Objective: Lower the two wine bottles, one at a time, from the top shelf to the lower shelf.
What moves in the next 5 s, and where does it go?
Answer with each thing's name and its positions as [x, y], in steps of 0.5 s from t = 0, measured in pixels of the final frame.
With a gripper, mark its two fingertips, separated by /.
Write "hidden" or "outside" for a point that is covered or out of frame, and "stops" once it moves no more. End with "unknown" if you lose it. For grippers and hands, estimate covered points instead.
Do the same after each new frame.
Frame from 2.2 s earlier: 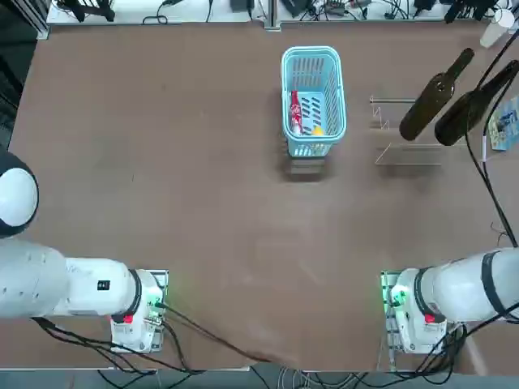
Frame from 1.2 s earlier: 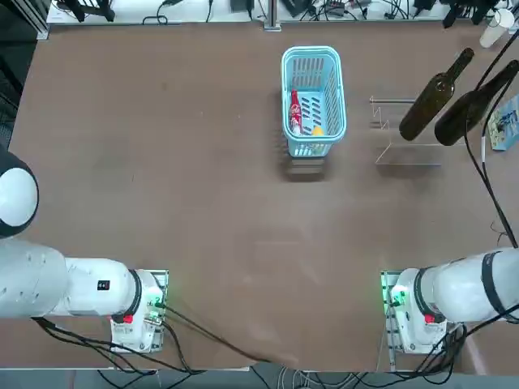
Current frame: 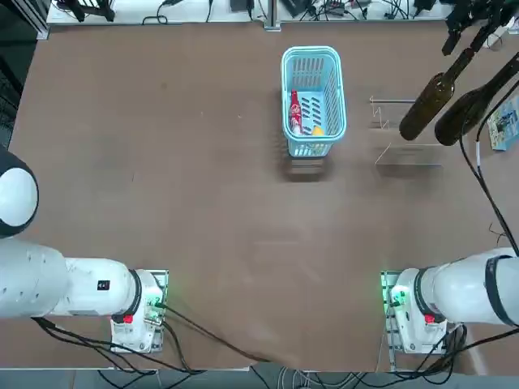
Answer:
slim brown wine bottle: [433, 98] [433, 98] [433, 98] [433, 98] [432, 99] [433, 98] [432, 75] [424, 54] [413, 56] [407, 63] [405, 68]
right gripper: [445, 53]/[474, 50] [445, 62]/[474, 59] [446, 68]/[470, 66] [448, 71]/[468, 69] [452, 71]/[468, 70] [454, 69]/[470, 69] [453, 44]/[468, 43] [443, 23]/[456, 22] [430, 26]/[443, 25] [422, 34]/[435, 34] [420, 39]/[433, 39]

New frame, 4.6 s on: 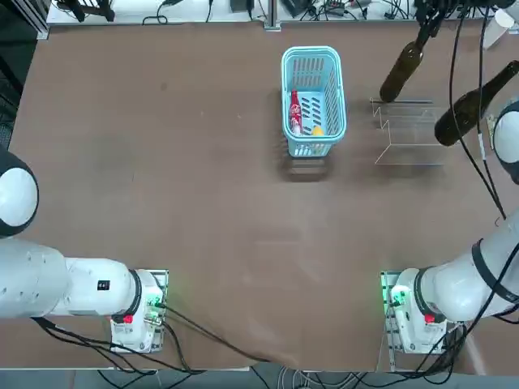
right gripper: [421, 36]/[434, 36] [419, 40]/[432, 40] [419, 43]/[432, 43] [417, 46]/[433, 44] [422, 35]/[443, 28] [435, 18]/[454, 19] [466, 21]/[488, 22] [489, 49]/[517, 40] [492, 68]/[517, 60] [491, 77]/[517, 70] [490, 80]/[517, 75]

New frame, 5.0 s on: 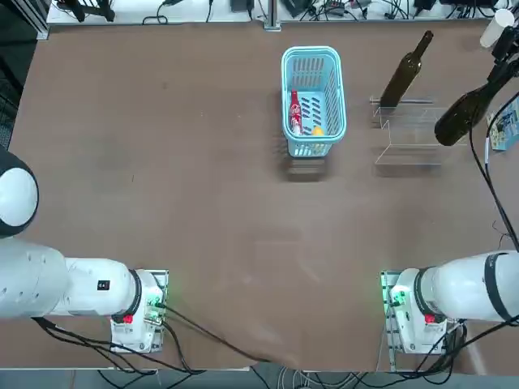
wide dark green wine bottle: [470, 109] [470, 109] [470, 109] [470, 109] [470, 109] [470, 96] [463, 74] [451, 67] [443, 68] [440, 72] [439, 75]
right gripper: [490, 80]/[517, 75] [495, 79]/[514, 79] [500, 73]/[513, 81] [500, 73]/[513, 81] [500, 73]/[513, 81] [501, 58]/[514, 67] [492, 37]/[504, 43] [477, 27]/[488, 33] [467, 28]/[478, 33] [462, 32]/[474, 36] [460, 37]/[471, 41]

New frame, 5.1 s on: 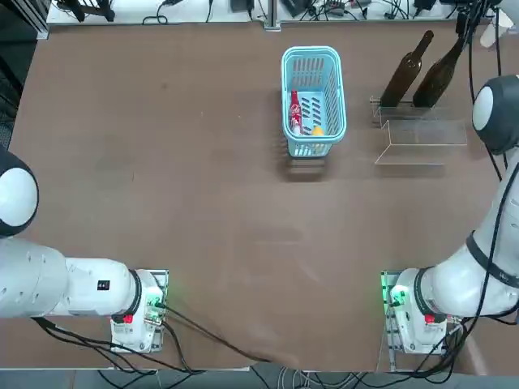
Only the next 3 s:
right gripper: [459, 38]/[470, 42] [457, 41]/[470, 45] [456, 46]/[472, 43] [453, 37]/[476, 29] [453, 15]/[480, 11] [454, 6]/[480, 5] outside

